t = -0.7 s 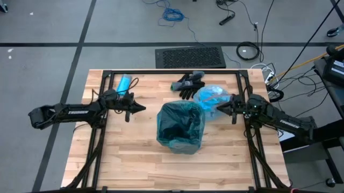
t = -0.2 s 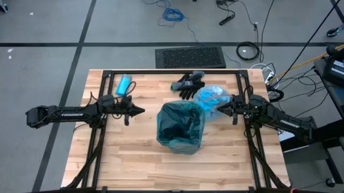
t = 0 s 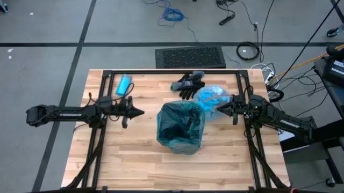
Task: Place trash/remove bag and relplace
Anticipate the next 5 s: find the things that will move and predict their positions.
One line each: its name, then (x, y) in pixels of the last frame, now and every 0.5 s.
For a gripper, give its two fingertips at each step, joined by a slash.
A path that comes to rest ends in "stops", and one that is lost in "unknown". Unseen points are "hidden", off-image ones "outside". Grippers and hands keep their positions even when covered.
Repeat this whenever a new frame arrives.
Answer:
robot's left gripper: (144, 113)/(144, 113) (142, 119)/(142, 119) (139, 117)/(139, 117) (136, 114)/(136, 114) (136, 113)/(136, 113) (136, 113)/(136, 113) (135, 117)/(135, 117) stops

